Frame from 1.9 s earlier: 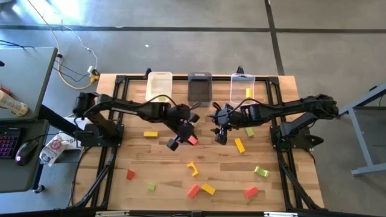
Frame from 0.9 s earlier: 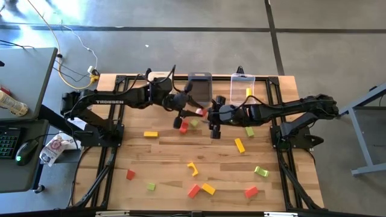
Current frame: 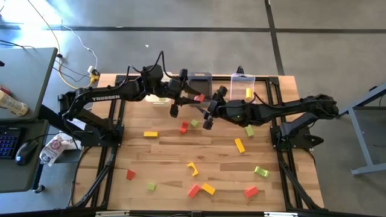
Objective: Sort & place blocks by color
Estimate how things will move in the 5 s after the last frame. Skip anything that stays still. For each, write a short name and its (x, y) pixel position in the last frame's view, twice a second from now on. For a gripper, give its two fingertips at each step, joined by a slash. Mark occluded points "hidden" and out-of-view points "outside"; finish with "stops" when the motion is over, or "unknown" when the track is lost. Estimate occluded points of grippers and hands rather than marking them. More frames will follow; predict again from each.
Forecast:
red rectangular block: (200, 98) (200, 98) (200, 98) (203, 96) (207, 94) (210, 89) (211, 85) (208, 88) (205, 91) (204, 93) (206, 95)
robot's left gripper: (202, 96)/(201, 100) (202, 96)/(201, 100) (202, 96)/(201, 100) (202, 94)/(200, 102) (200, 88)/(200, 98) (190, 90)/(191, 99) (186, 95)/(188, 104) (184, 102)/(185, 111) stops
robot's right gripper: (196, 105)/(200, 96) (193, 104)/(197, 95) (194, 102)/(196, 97) (195, 103)/(197, 98) (201, 101)/(203, 97) (208, 91)/(210, 88) (208, 86)/(211, 83) (203, 90)/(205, 87) (203, 94)/(205, 92) (202, 96)/(205, 93) (202, 95)/(207, 90)

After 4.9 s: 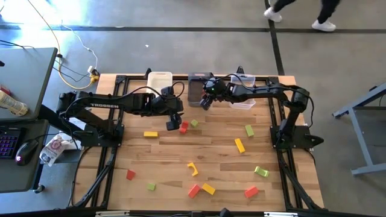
robot's right gripper: (202, 96)/(206, 91) (206, 97)/(210, 92) (211, 115)/(215, 110) (222, 130)/(226, 124) (231, 138)/(236, 133) (240, 144)/(245, 139) (238, 148)/(244, 144) (243, 145)/(249, 140) (249, 140)/(255, 135) (246, 141)/(252, 136) (249, 143)/(254, 139)

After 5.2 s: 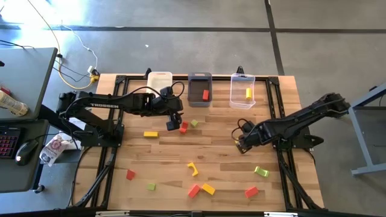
yellow rectangular block: (239, 145) hidden hidden hidden (237, 134) (238, 113) (238, 96) (239, 78) (238, 82) (238, 87) (239, 89)
robot's left gripper: (181, 104)/(183, 113) (182, 104)/(183, 113) (182, 104)/(183, 113) (182, 104)/(183, 113) (181, 104)/(183, 112) (180, 103)/(182, 111) (176, 107)/(176, 115) (178, 109)/(180, 118) (177, 110)/(181, 117) (177, 116)/(181, 123) (178, 122)/(183, 128)
robot's right gripper: (244, 144)/(249, 141) (239, 145)/(244, 142) (238, 148)/(244, 145) (240, 147)/(242, 146) (237, 138)/(239, 136) (235, 114)/(238, 112) (231, 94)/(233, 92) (238, 81)/(240, 80) (238, 87)/(240, 86) (238, 93)/(240, 92) (238, 93)/(241, 92)

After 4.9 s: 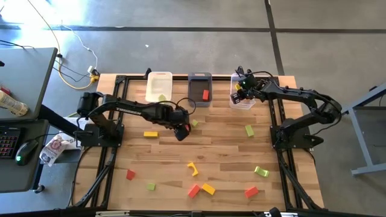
yellow rectangular block: (239, 88) (238, 91) (237, 94) stops
red arch block: (184, 127) hidden hidden hidden hidden hidden hidden (193, 99) (196, 95) stops
robot's left gripper: (178, 122)/(182, 128) (178, 125)/(184, 130) (181, 125)/(187, 130) (181, 128)/(186, 133) (183, 129)/(185, 132) (181, 125)/(183, 128) (182, 114)/(184, 117) (189, 100)/(191, 103) (191, 95)/(193, 99) stops
robot's right gripper: (239, 93)/(241, 92) (238, 94)/(242, 92) (238, 94)/(244, 91) (238, 94)/(243, 91) (237, 93)/(243, 90) (236, 99)/(242, 96) (235, 101)/(241, 98) (234, 106)/(240, 103) (234, 124)/(240, 121) (238, 142)/(243, 138) (246, 158)/(251, 153)

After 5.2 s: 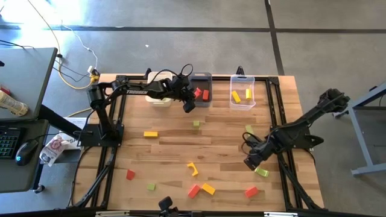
robot's left gripper: (192, 96)/(194, 100) (192, 95)/(195, 100) (196, 91)/(199, 96) (202, 86)/(205, 91) (202, 89)/(204, 94) (202, 89)/(204, 94) (202, 89)/(204, 94) (202, 91)/(205, 96) (206, 99)/(206, 106) (208, 110)/(206, 117) (205, 118)/(202, 125)
robot's right gripper: (250, 163)/(254, 159) (257, 167)/(262, 162) (260, 170)/(266, 165) (263, 178)/(270, 171) (263, 177)/(269, 169) (263, 177)/(268, 169) (263, 177)/(266, 174) (258, 175)/(261, 172) (242, 162)/(246, 160) (232, 150)/(234, 147) (220, 139)/(222, 135)

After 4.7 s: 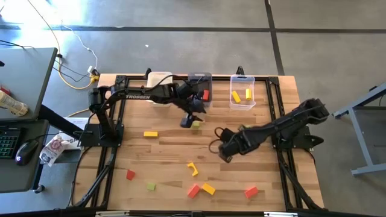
robot's left gripper: (205, 114)/(202, 121) (206, 121)/(203, 128) (210, 123)/(206, 130) (212, 123)/(210, 129) (211, 125)/(210, 129) (209, 122)/(208, 125) (198, 108)/(198, 112) (177, 90)/(178, 94) (164, 87)/(165, 90) (157, 87)/(159, 91) (155, 87)/(158, 91)
robot's right gripper: (227, 145)/(229, 142) (217, 135)/(219, 131) (217, 132)/(218, 127) (216, 130)/(218, 126) (215, 131)/(218, 125) (215, 133)/(219, 124) (216, 133)/(219, 124) (215, 133)/(219, 124) (215, 132)/(219, 123) (212, 140)/(217, 130) (210, 155)/(212, 145)

